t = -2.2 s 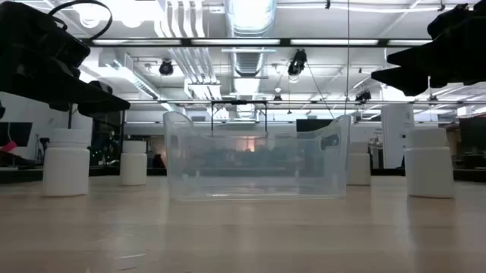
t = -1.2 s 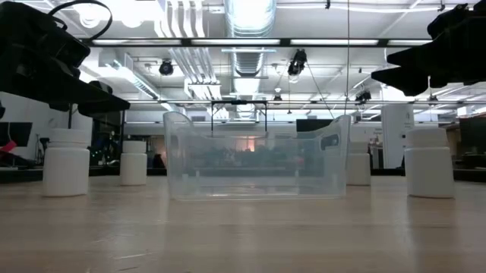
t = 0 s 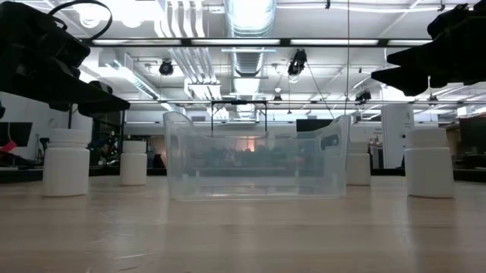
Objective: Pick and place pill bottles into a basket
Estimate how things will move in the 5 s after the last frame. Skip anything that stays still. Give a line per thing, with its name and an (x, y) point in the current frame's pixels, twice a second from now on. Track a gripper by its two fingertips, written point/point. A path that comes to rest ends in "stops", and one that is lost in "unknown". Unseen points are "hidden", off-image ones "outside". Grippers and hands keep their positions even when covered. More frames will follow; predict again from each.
robot's right gripper: (386, 61)/(371, 75) (386, 61)/(371, 75) (386, 61)/(371, 76) (385, 52)/(372, 83) (379, 46)/(375, 91) outside/(378, 30) outside outside outside outside outside/(384, 21)

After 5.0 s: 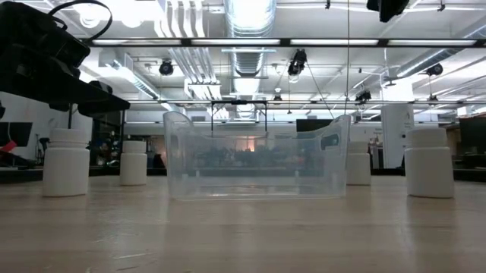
robot's right gripper: outside/(384, 21) (436, 20)/(393, 54) (436, 26)/(395, 58) (426, 20)/(386, 54) outside/(361, 38) (409, 24)/(371, 60) (426, 76)/(385, 104) (438, 96)/(390, 121) (447, 133)/(397, 149) (449, 141)/(403, 153) (441, 145)/(412, 153)

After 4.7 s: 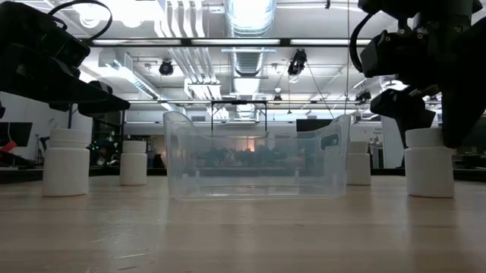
white pill bottle: (429, 163) (426, 163) (421, 162) (429, 153) (370, 42) (303, 68) (299, 101) (291, 122) (300, 133) (307, 137) (314, 146)
robot's right gripper: (448, 147)/(411, 155) (439, 144)/(410, 151) (431, 141)/(404, 148) (432, 131)/(411, 140) (375, 20)/(360, 39) (302, 51)/(295, 61) (305, 86)/(297, 93) (286, 97)/(282, 103) (300, 117)/(298, 122) (306, 117)/(303, 122) (316, 124)/(311, 129)

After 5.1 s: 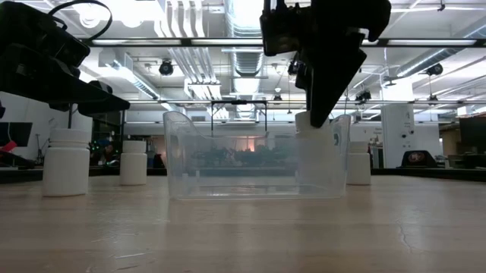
white pill bottle: (316, 149) (317, 158) stops
white pill bottle: (357, 164) (357, 164) (357, 164) (357, 164) (357, 164) (357, 164) (357, 164) (357, 164) (357, 164) (354, 153) (325, 107)
robot's right gripper: (316, 124)/(312, 129) (318, 124)/(312, 131) (316, 101)/(310, 112) (317, 72)/(316, 83) (338, 76)/(333, 89) (363, 117)/(348, 122) (359, 132)/(345, 136) (356, 142)/(342, 145) (359, 152)/(345, 155) (352, 147)/(347, 150) (317, 90)/(314, 96)

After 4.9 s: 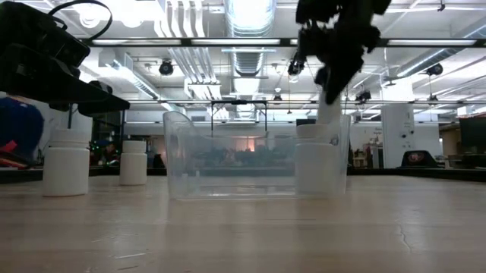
white pill bottle: (329, 115) (310, 74) (306, 95) (302, 116) (302, 125) (304, 130) (305, 135) (308, 138) (312, 142) (309, 158) (308, 162)
robot's right gripper: (327, 104)/(324, 109) (310, 60)/(307, 68) (310, 67)/(305, 75) (298, 99)/(293, 105) (294, 116)/(289, 120) (298, 122)/(292, 125) (301, 121)/(294, 125) (307, 121)/(298, 126) (309, 124)/(300, 129) (311, 127)/(299, 133) (314, 108)/(300, 118)

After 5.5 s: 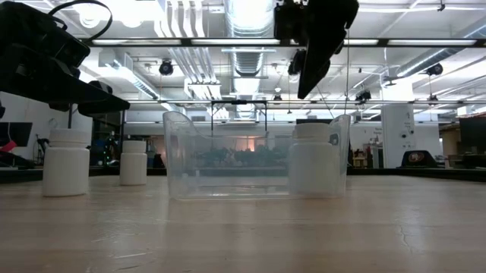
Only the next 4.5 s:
white pill bottle: (334, 164) (334, 164) (334, 164) (334, 164) (334, 164) (334, 164) (334, 164) (331, 159) (308, 116) (291, 73)
robot's right gripper: (307, 82)/(301, 97) (315, 95)/(310, 106) (329, 117)/(323, 125) (329, 138)/(324, 142) (337, 151)/(333, 154) (334, 149)/(330, 153) (331, 150)/(329, 152) (331, 147)/(330, 150) (308, 104)/(307, 109) (288, 48)/(285, 57)

